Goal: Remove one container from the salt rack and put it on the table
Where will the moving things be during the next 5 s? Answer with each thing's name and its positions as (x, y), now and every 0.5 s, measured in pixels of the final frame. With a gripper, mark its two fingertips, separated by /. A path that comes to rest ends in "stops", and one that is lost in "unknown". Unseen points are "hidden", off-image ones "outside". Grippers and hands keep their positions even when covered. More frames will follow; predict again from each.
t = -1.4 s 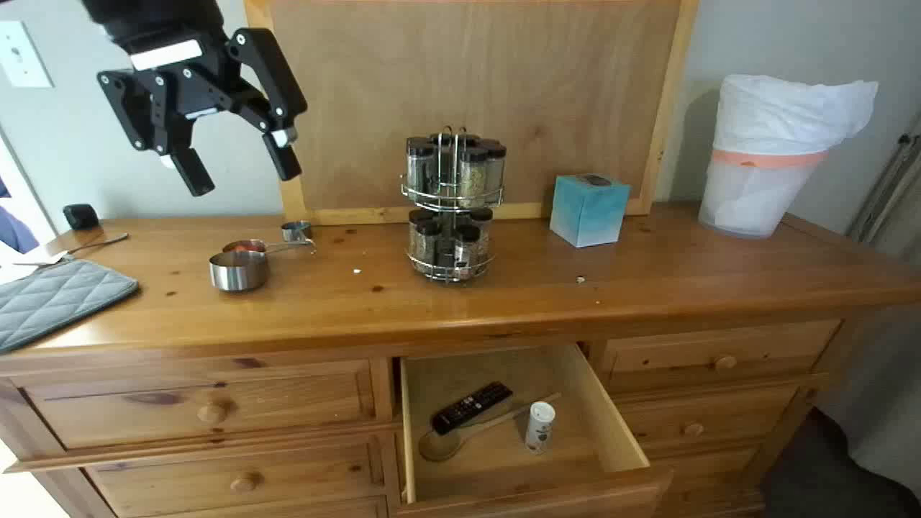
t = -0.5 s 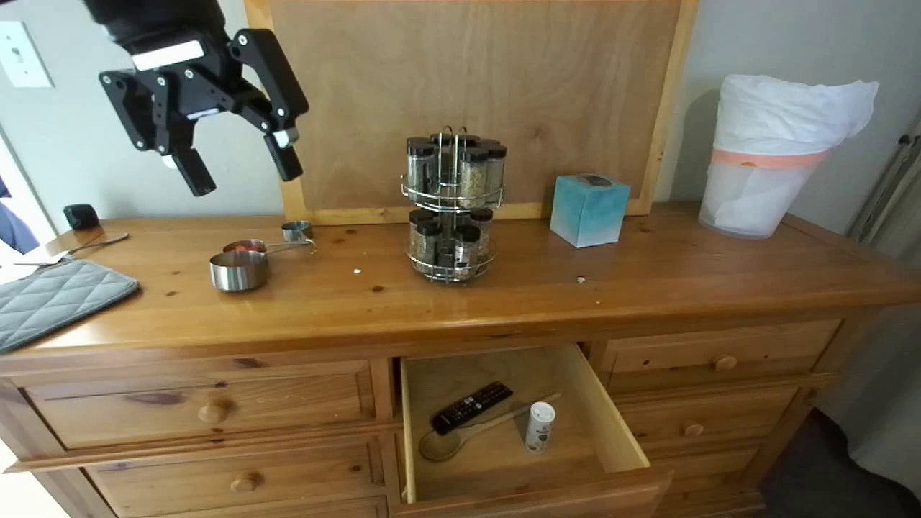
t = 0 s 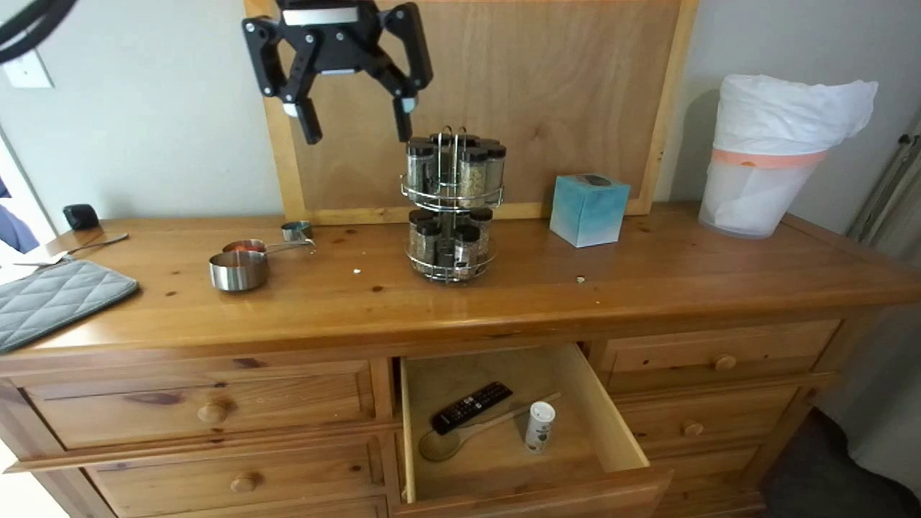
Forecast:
gripper: (410, 137)/(326, 140) (467, 132)/(398, 130) (479, 147)/(414, 142) (483, 153)/(420, 150) (494, 173)/(434, 167) (502, 168)/(445, 161) (500, 163)/(444, 157) (498, 167)/(446, 160) (492, 174)/(449, 168) stops

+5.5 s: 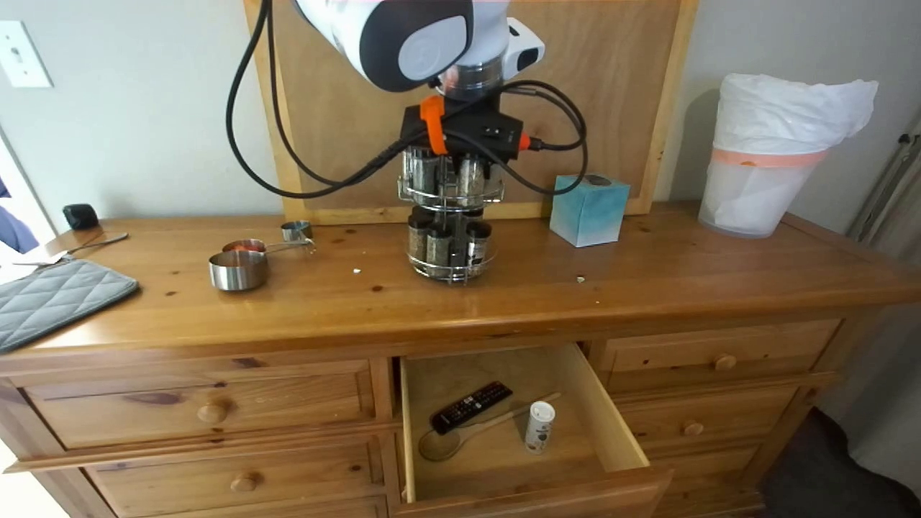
glass spice jar with black lid: (471, 174) (475, 162) (478, 151) (485, 120) (405, 115) (286, 150) (256, 173) (258, 188) (272, 211) (287, 233) (296, 242)
gripper: (487, 176)/(460, 173) (491, 159)/(464, 156) (494, 149)/(466, 145) (507, 115)/(476, 112) (430, 108)/(395, 107) (303, 140)/(265, 142) (267, 180)/(230, 185) (269, 178)/(232, 184) (290, 207)/(257, 213) (301, 233)/(272, 237) (308, 241)/(280, 243)

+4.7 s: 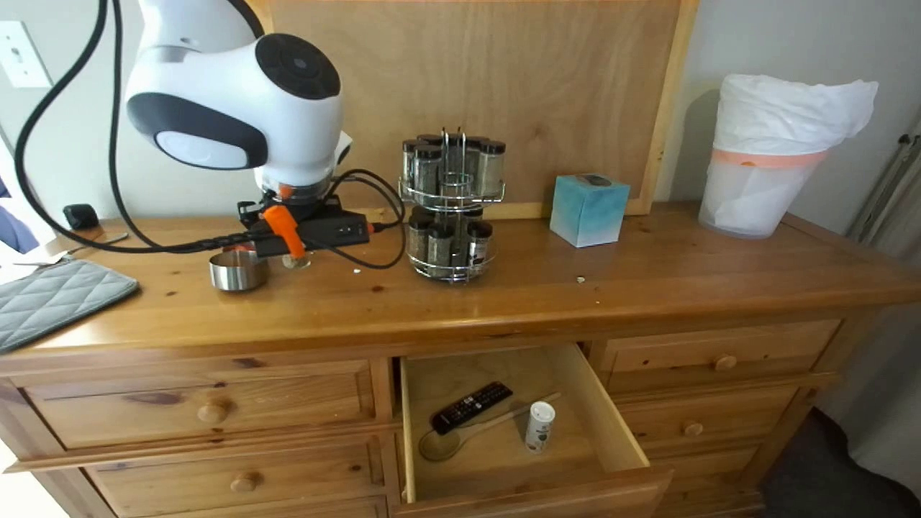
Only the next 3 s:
gripper: (305, 236)/(276, 239) (313, 245)/(287, 248) (319, 240)/(276, 245) (342, 218)/(291, 229) (346, 261)/(285, 271) (389, 207)/(320, 214) (361, 152)/(274, 151)

